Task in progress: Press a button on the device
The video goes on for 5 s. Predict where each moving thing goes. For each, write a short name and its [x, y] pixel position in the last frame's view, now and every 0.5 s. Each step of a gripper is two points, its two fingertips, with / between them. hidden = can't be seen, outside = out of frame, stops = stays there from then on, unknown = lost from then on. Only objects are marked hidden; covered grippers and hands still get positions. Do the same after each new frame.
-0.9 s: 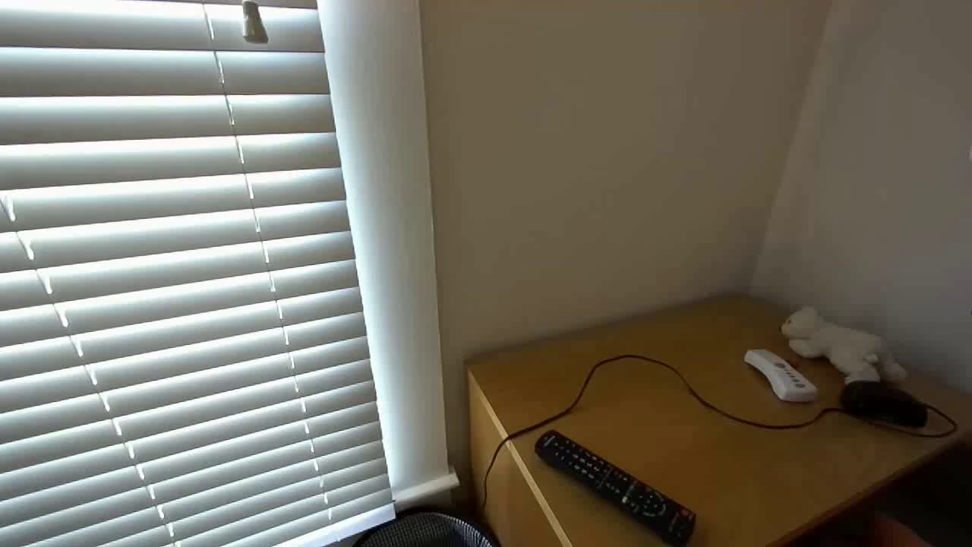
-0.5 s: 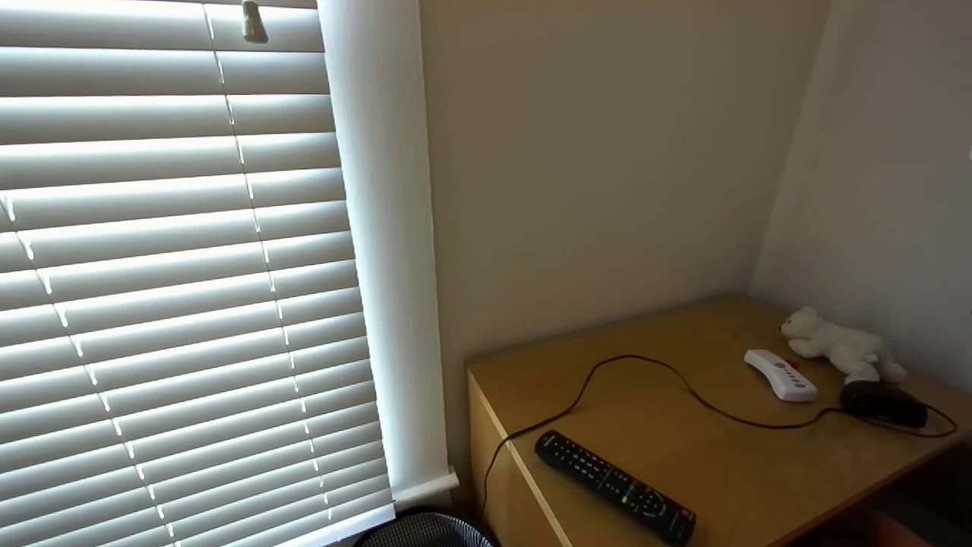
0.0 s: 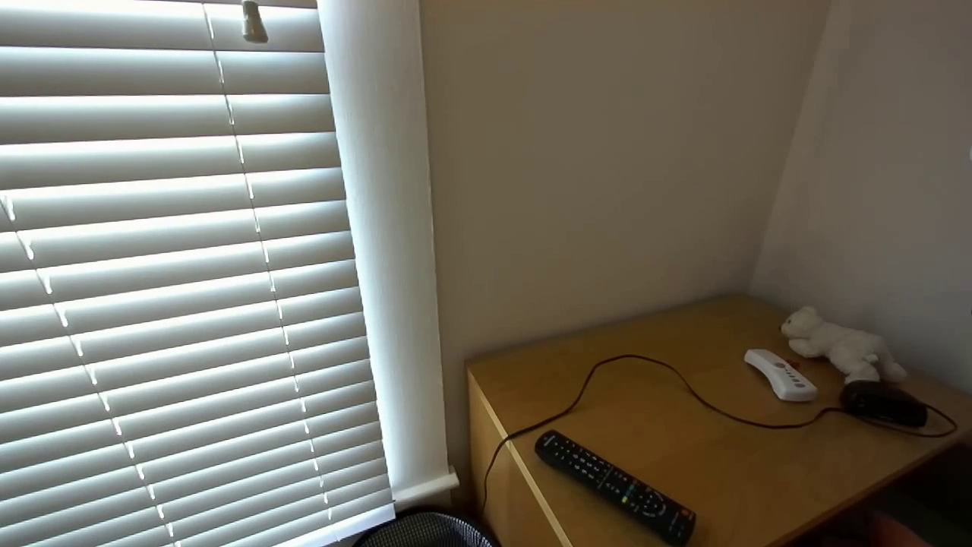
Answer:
gripper: outside outside/[931, 342] [925, 370]/[866, 375] [937, 397]/[884, 394] [911, 386]/[900, 384] [897, 386]/[897, 385] [894, 388]/[894, 388] [893, 390]/[892, 390] [888, 383]/[887, 383] stops

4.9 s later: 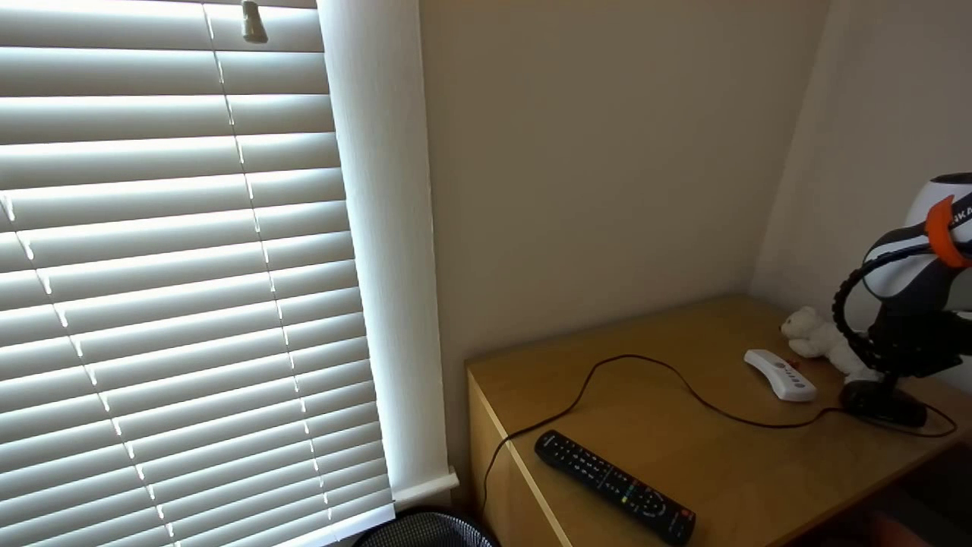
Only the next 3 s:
gripper: [885, 388]/[885, 388] [885, 389]/[884, 389] [886, 387]/[886, 387] [901, 349]/[900, 349] [928, 304]/[890, 302] [970, 286]/[917, 294] outside/[931, 303]

